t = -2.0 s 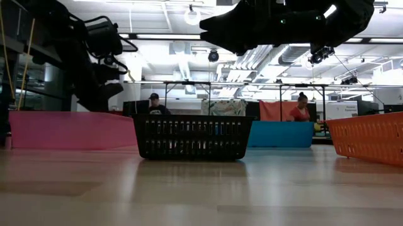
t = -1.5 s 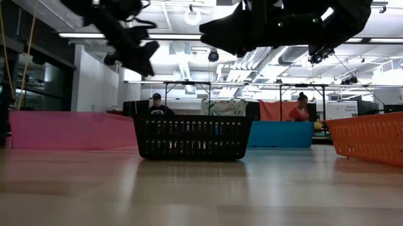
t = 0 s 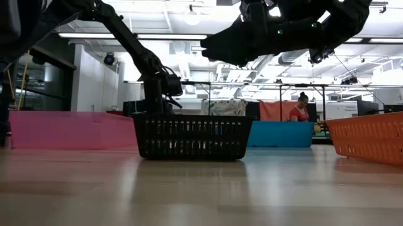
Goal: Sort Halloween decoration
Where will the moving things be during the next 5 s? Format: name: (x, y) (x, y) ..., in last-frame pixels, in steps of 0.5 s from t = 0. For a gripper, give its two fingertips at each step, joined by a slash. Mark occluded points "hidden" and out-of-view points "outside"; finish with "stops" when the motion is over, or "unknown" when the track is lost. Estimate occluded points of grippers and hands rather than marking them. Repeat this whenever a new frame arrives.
robot's left gripper: (153, 140)/(159, 140) (156, 141)/(159, 141) (158, 135)/(158, 135) (159, 129)/(159, 129) (159, 133)/(163, 133) (159, 134)/(163, 134) (159, 141)/(162, 141) (159, 143)/(162, 143) (159, 142)/(159, 142) (155, 132)/(156, 132) (153, 137)/(158, 138)

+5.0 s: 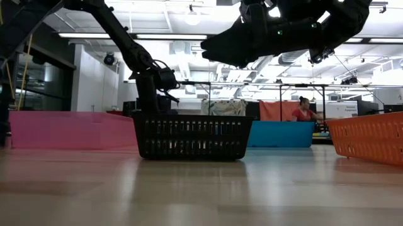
small black toy spider: hidden hidden hidden hidden hidden hidden (161, 58) (154, 31) hidden hidden hidden
robot's left gripper: (153, 137)/(158, 138) (152, 143)/(157, 143) (146, 133)/(151, 134) (141, 142)/(146, 143) (151, 141)/(152, 141) (162, 102)/(162, 102) (165, 66)/(165, 66) (155, 31)/(155, 31) (155, 43)/(155, 43) (116, 98)/(118, 98) (134, 80)/(135, 75)
robot's right gripper: (200, 46)/(202, 54) (200, 46)/(202, 55) (200, 47)/(202, 56) (200, 47)/(202, 56) (200, 47)/(202, 56) (201, 49)/(202, 57) (201, 47)/(202, 57) (199, 20)/(200, 34) (200, 30)/(200, 43) (201, 42)/(201, 53) (200, 34)/(200, 47)

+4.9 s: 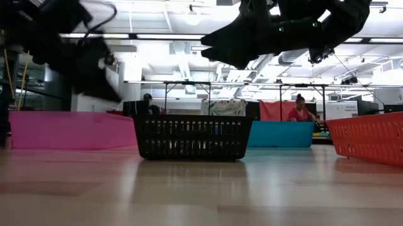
green Halloween toy: hidden hidden hidden hidden hidden hidden hidden hidden (390, 97) (236, 48) (234, 33)
robot's left gripper: (117, 103)/(120, 101) (141, 47)/(138, 40) (143, 42)/(140, 35) (144, 32)/(142, 26) (145, 30)/(143, 23) (145, 29)/(143, 23) (145, 32)/(143, 26) (145, 33)/(143, 26) (145, 36)/(142, 30) (141, 47)/(138, 42) (145, 20)/(142, 12)
robot's right gripper: (201, 41)/(201, 52) (224, 23)/(220, 41) outside outside outside outside outside outside outside (234, 52)/(234, 52) (241, 23)/(241, 23)

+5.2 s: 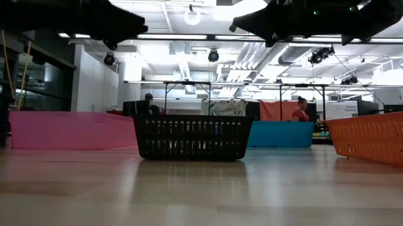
green Halloween toy: (233, 28) (233, 31) (237, 38) (296, 80) (379, 78) hidden hidden hidden hidden hidden hidden
robot's right gripper: (234, 20)/(234, 20) (233, 22)/(233, 23) (234, 26)/(234, 26) (290, 91)/(290, 91) (380, 78)/(379, 79) (399, 82)/(398, 93) outside outside outside outside outside

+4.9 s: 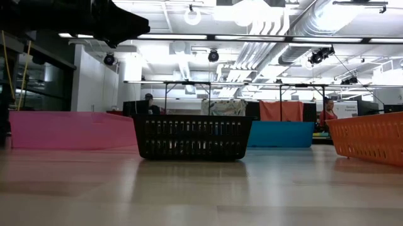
green Halloween toy: hidden hidden (390, 49) (386, 68) hidden hidden hidden hidden hidden hidden hidden
robot's right gripper: outside outside (385, 49)/(385, 50) (379, 79)/(379, 79) (375, 93)/(377, 99) outside outside outside outside outside outside

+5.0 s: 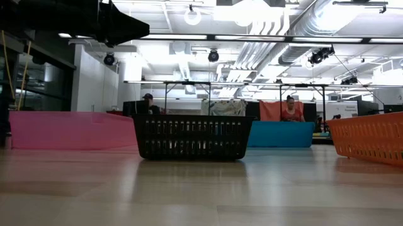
robot's right gripper: outside outside outside outside outside outside outside outside outside outside (241, 42)/(241, 42)

